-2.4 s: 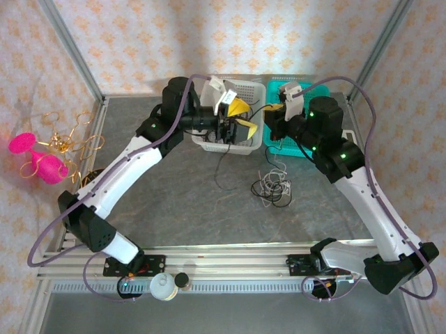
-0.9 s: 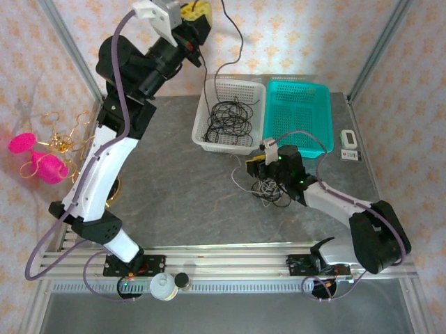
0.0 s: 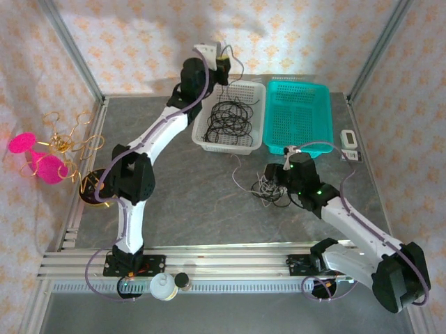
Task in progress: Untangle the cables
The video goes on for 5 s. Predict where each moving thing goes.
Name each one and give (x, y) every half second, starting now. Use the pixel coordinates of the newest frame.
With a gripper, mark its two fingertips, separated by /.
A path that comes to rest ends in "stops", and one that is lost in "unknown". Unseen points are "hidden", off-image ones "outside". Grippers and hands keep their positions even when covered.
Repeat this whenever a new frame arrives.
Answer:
long black cable: (228, 90) (220, 104) (221, 109) (214, 110) (211, 110) (209, 110) (222, 104) (224, 108) stops
robot's left gripper: (226, 56)/(226, 56) (214, 101)/(227, 101) (208, 94)/(229, 95) (186, 118)/(207, 118) (177, 129)/(189, 116) (186, 112)/(186, 112) (223, 87)/(223, 87) (230, 123)/(230, 123) (222, 119)/(237, 119) (206, 111)/(225, 111) (195, 142)/(213, 143)
robot's right gripper: (267, 167)/(272, 168) (281, 170)/(290, 173) (273, 164)/(289, 169) (273, 162)/(287, 165) (272, 161)/(284, 163) (272, 161)/(284, 162) (274, 156)/(285, 158) (275, 157)/(286, 159) (275, 165)/(289, 168) (273, 163)/(282, 165) (279, 158)/(279, 158)

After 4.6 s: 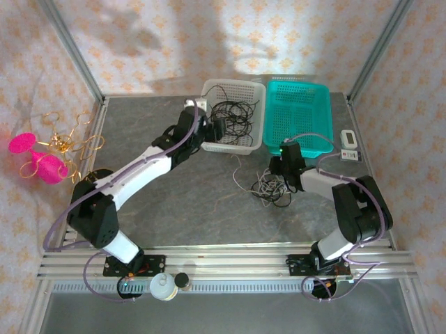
coiled black cable: (272, 192) (272, 192) (272, 192) (272, 192) (269, 194) (251, 195) (215, 197) (215, 197) (217, 189) (220, 190) (221, 191)
long white cable: (251, 182) (251, 182) (251, 182) (250, 181) (243, 176) (231, 167) (210, 152) (202, 136) (194, 108) (180, 111) (195, 108)
short white cable: (273, 185) (273, 185) (273, 185) (273, 186) (270, 188) (253, 192) (220, 197) (220, 197) (216, 193) (215, 188) (215, 186)
short white cable: (275, 188) (275, 188) (275, 188) (274, 188) (271, 190) (254, 194) (222, 200) (222, 200) (217, 197) (217, 193) (217, 191)
looped white cable: (272, 191) (272, 191) (272, 191) (272, 191) (269, 192) (256, 197) (229, 206) (229, 206) (219, 208) (215, 209) (215, 209)
robot's left gripper: (201, 122)/(221, 121) (199, 146)/(217, 148) (225, 178)/(245, 181) (238, 172)/(243, 173) (238, 168)/(238, 168) (223, 138)/(223, 138) (214, 118)/(214, 118) (201, 89)/(201, 89) (182, 31)/(182, 31) outside outside
robot's right gripper: (274, 163)/(279, 164) (279, 158)/(282, 159) (278, 161)/(288, 164) (276, 165)/(287, 167) (273, 151)/(283, 152) (229, 175)/(235, 163) (205, 176)/(208, 161) (204, 180)/(210, 171) (207, 183)/(214, 177) (208, 178)/(218, 172) (214, 174)/(226, 164)

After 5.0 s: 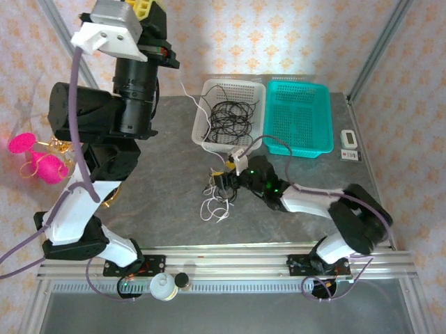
long white cable: (195, 108) (188, 115) (200, 108) (216, 107) (232, 106) (246, 104) (263, 97) (280, 90) (284, 95) (287, 101) (300, 115)
short white cable: (215, 186) (215, 186) (215, 186) (216, 183) (218, 180) (219, 178) (223, 182) (226, 186) stops
robot's left gripper: outside outside (187, 10)/(187, 10) (193, 18)/(193, 18) (213, 105)/(239, 115) (232, 129)/(252, 137) (231, 151)/(244, 155) (225, 154)/(240, 159) (227, 145)/(242, 150) (226, 148)/(241, 154) (223, 152)/(239, 158)
robot's right gripper: (214, 174)/(226, 164) (218, 169)/(227, 158) (203, 121)/(214, 102) (205, 109)/(205, 109) (257, 59)/(257, 59) (257, 47)/(257, 48) (273, 21)/(273, 21) (306, 40)/(306, 41) (309, 59)/(309, 59) (316, 66)/(317, 67) (310, 95)/(312, 96)

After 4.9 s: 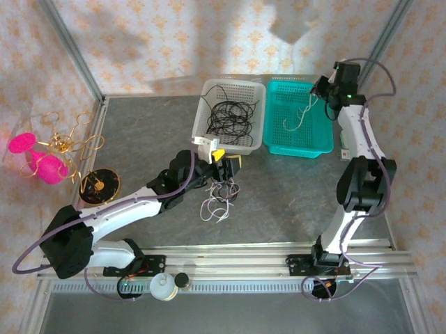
coiled black cable: (222, 189) (222, 189) (222, 189) (222, 189) (222, 188) (227, 187) (245, 177) (244, 178) (241, 179) (238, 180) (234, 181)
long white cable: (302, 113) (289, 122) stops
short white cable: (226, 184) (226, 184) (226, 184) (225, 183) (225, 179) (228, 165) (233, 154) (231, 156) (229, 150) (227, 141) (227, 137)
short white cable: (222, 190) (222, 190) (222, 190) (222, 190) (222, 188) (223, 185) (244, 166) (241, 166) (239, 166) (236, 167) (232, 169)
robot's left gripper: (224, 151)/(239, 156) (214, 160)/(232, 163) (203, 165)/(218, 165) (198, 180)/(212, 179) (198, 181)/(212, 179) (195, 168)/(210, 168) (206, 166)/(221, 174) (221, 159)/(232, 172) (223, 163)/(233, 175) (234, 144)/(245, 156) (228, 149)/(228, 149)
robot's right gripper: (318, 86)/(318, 86) (298, 105)/(310, 111) (293, 115)/(304, 119) (233, 186)/(242, 181) (228, 178)/(228, 178) (231, 155)/(231, 155) (230, 140)/(230, 140) (227, 146)/(227, 146) (229, 129)/(229, 129) (227, 126)/(227, 126) (231, 119)/(231, 119)

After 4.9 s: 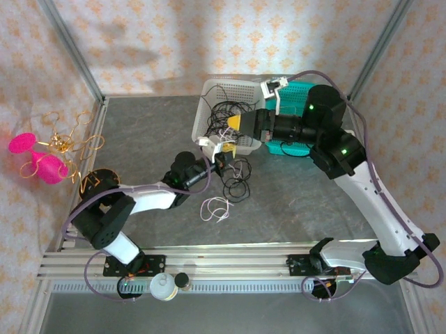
coiled black cable: (236, 180) (229, 181) (222, 182) (217, 184) (215, 187) (214, 190) (212, 193) stops
short white cable: (226, 136) (229, 137) (232, 138) (234, 140) (234, 143) (235, 146) (234, 148) (231, 151) stops
short white cable: (235, 167) (223, 174) (211, 180) (204, 184) (205, 183) (207, 182) (208, 182) (205, 185) stops
robot's left gripper: (235, 146)/(235, 146) (215, 155)/(215, 155) (204, 155)/(212, 159) (193, 179)/(211, 184) (208, 143)/(218, 149) (195, 164)/(215, 168) (167, 190)/(191, 189) (190, 159)/(205, 161) (221, 150)/(228, 154) (213, 153)/(219, 156) (215, 159)/(223, 164)
robot's right gripper: (229, 122)/(229, 122) (243, 104)/(244, 104) (247, 109)/(247, 109) (238, 128)/(238, 128) (236, 130)/(236, 130) (237, 132)/(237, 132) (241, 138)/(241, 138) (238, 141)/(238, 141) stops

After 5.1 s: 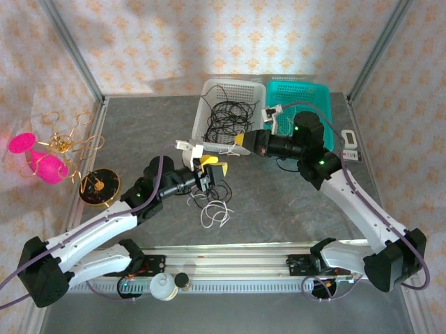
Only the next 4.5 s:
short white cable: (231, 150) (231, 151) (227, 136) (227, 124) (231, 119) (234, 123) stops
robot's left gripper: (218, 159)/(226, 164) (223, 152)/(229, 156) (217, 146)/(217, 146) (205, 118)/(205, 118) (207, 120)/(207, 120) (213, 125)/(213, 125) stops
robot's right gripper: (236, 139)/(236, 139) (236, 140)/(236, 140) (236, 144)/(237, 144) (238, 157)/(242, 157) (251, 162)/(257, 152) (240, 155)/(247, 139) (237, 144)/(242, 132) (236, 140)/(239, 134) (236, 142)/(240, 132) (236, 142)/(238, 136)

